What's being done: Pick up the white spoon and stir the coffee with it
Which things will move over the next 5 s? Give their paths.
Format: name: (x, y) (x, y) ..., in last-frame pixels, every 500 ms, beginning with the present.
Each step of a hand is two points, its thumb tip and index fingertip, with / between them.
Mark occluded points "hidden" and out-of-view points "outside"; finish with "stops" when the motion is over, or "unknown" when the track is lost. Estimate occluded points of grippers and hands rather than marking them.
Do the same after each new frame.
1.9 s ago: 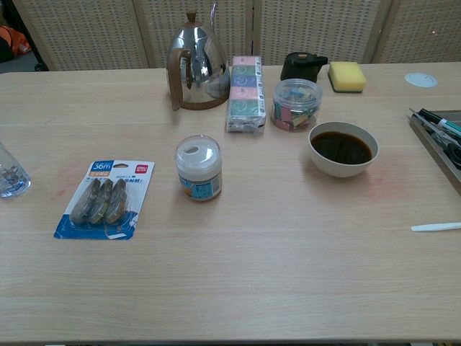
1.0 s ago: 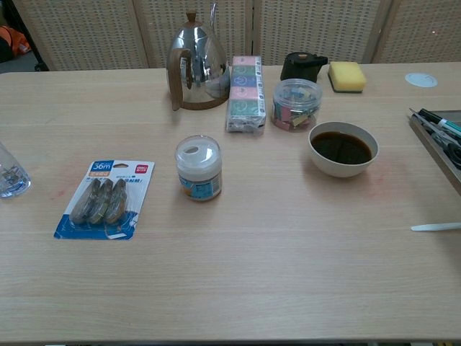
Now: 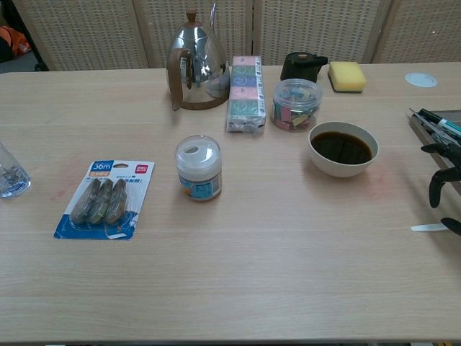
white plastic spoon: (442, 226) (442, 226) (442, 226) (443, 226) (443, 223) (444, 213) (441, 181) (437, 141) (393, 112) (333, 91) (325, 102)
black robot hand: (442, 221)/(434, 206) (436, 227)/(429, 214) (432, 232)/(426, 220) (431, 232)/(425, 222) (431, 230)/(426, 223) (431, 220)/(426, 212) (425, 186)/(421, 177) (421, 139)/(417, 130) (380, 94)/(376, 87) (324, 67)/(321, 61) (315, 81)/(312, 75)

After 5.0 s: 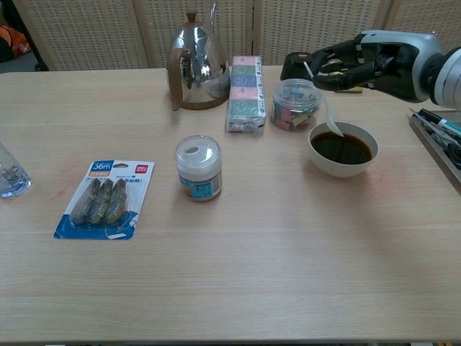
white plastic spoon: (325, 102) (330, 125) (338, 132) (341, 128) (348, 130) (341, 133) (347, 125) (362, 126) (356, 129) (360, 122) (366, 127)
black robot hand: (315, 81)/(312, 75) (317, 107)/(314, 102) (325, 115)/(322, 110) (330, 110)/(328, 105) (340, 112)/(337, 107) (332, 115)/(329, 109) (339, 106)/(337, 101) (358, 106)/(355, 101) (351, 110)/(348, 105) (357, 100)/(354, 95) (367, 104)/(363, 100)

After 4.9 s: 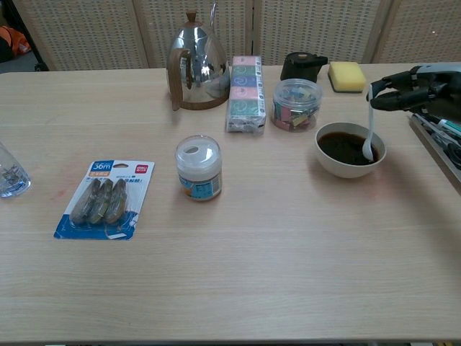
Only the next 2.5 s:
white plastic spoon: (370, 126) (351, 129) (362, 118) (370, 129) (350, 144) (334, 156)
black robot hand: (372, 103)/(368, 99) (346, 109)/(344, 105) (359, 95)/(357, 91) (375, 108)/(370, 103) (393, 113)/(383, 78) (407, 118)/(393, 58)

